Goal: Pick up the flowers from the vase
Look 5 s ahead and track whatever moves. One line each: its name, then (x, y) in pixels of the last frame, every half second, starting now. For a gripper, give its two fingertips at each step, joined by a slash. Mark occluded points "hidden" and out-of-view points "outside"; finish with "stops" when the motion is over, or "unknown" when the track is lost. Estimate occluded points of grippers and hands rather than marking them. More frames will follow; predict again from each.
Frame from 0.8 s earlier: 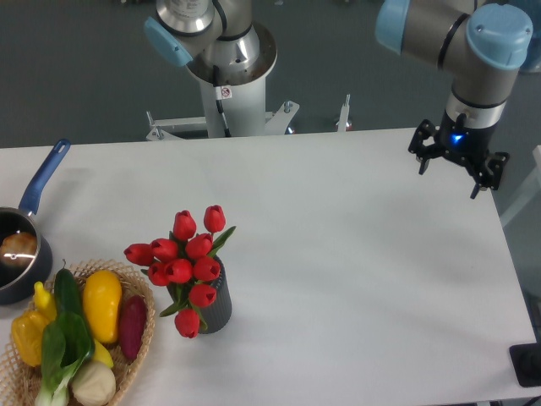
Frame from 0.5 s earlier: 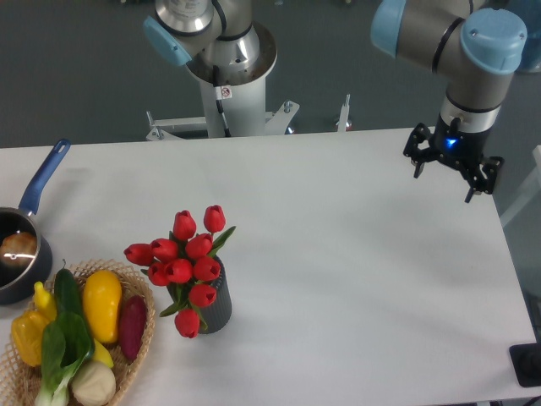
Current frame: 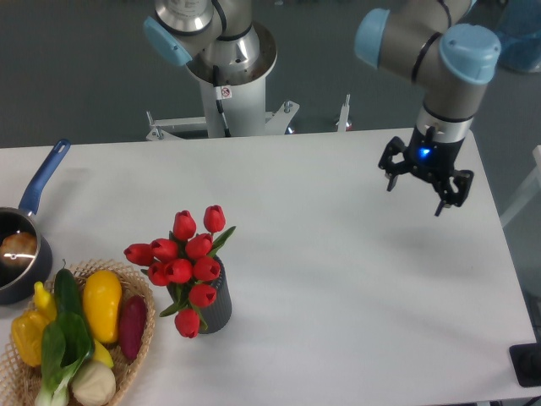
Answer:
red tulip bouquet: (186, 268) (186, 268) (186, 268) (186, 268) (186, 268) (186, 268) (185, 268) (183, 266) (183, 262) (194, 253) (198, 231)
gripper: (438, 210)/(394, 188) (385, 227)/(345, 201) (336, 250)/(299, 220) (283, 268)/(250, 231) (245, 276)/(214, 235) (220, 286)/(191, 242) (204, 288)/(180, 249) (194, 281)/(182, 261) (198, 279)/(186, 260) (208, 271)/(194, 251) (210, 254)/(195, 233)

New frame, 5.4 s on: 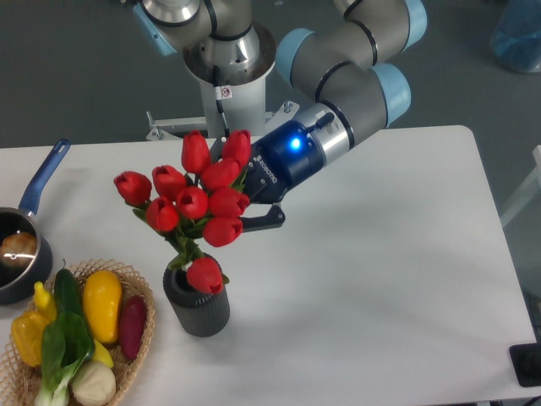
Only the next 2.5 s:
red tulip bouquet: (192, 209) (247, 202) (302, 194) (345, 200) (373, 223) (398, 237)
gripper: (198, 233)/(182, 210) (196, 217)/(179, 194) (275, 209)/(255, 188) (360, 225)/(337, 210) (394, 231)/(373, 222) (407, 226)/(396, 221)

